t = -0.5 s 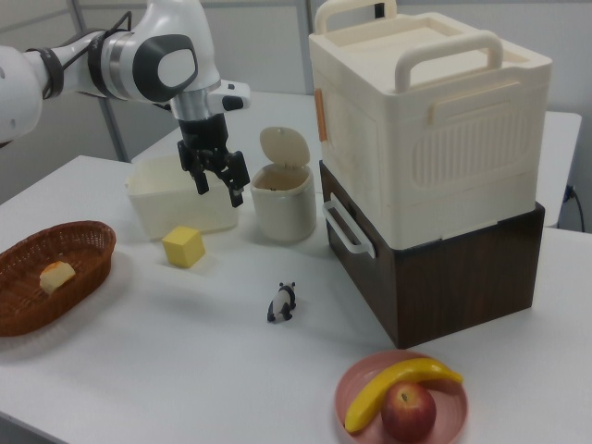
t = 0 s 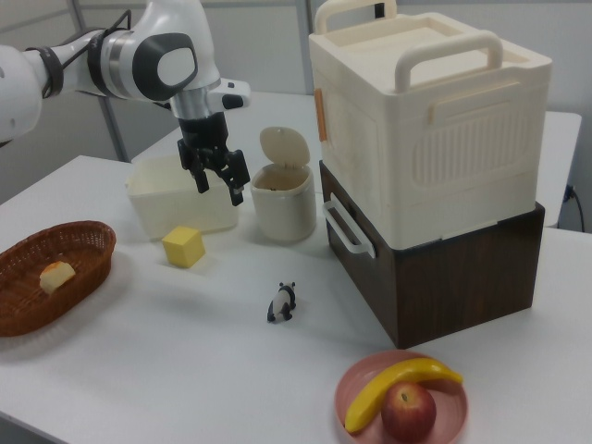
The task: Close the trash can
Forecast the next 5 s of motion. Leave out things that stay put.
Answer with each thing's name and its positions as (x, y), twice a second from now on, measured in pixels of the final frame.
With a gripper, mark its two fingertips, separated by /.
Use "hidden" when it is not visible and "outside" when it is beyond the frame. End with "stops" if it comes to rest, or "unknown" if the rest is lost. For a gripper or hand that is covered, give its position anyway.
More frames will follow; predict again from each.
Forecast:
gripper: (238, 203)/(206, 192) (238, 204)/(206, 193) (238, 204)/(206, 193) (238, 204)/(206, 193) (238, 207)/(206, 196) (239, 214)/(211, 205) (252, 186)/(251, 186) (271, 138)/(271, 138) (272, 108)/(272, 108) (280, 115)/(280, 115) (283, 128)/(283, 128)

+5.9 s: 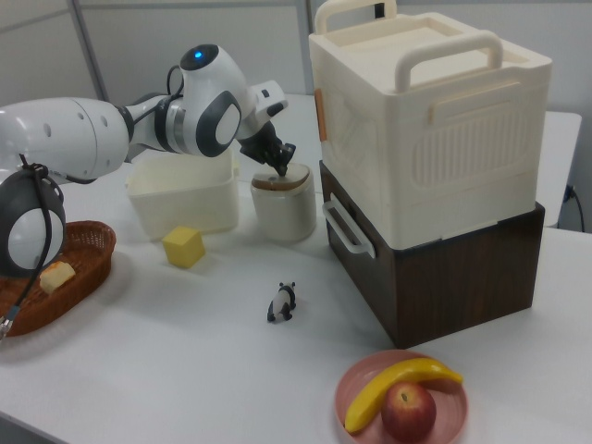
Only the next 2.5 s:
gripper: (284, 172)/(284, 172) (286, 181)/(286, 181) (283, 182)/(283, 182) (249, 183)/(245, 182) (244, 202)/(209, 194) (245, 200)/(207, 191)

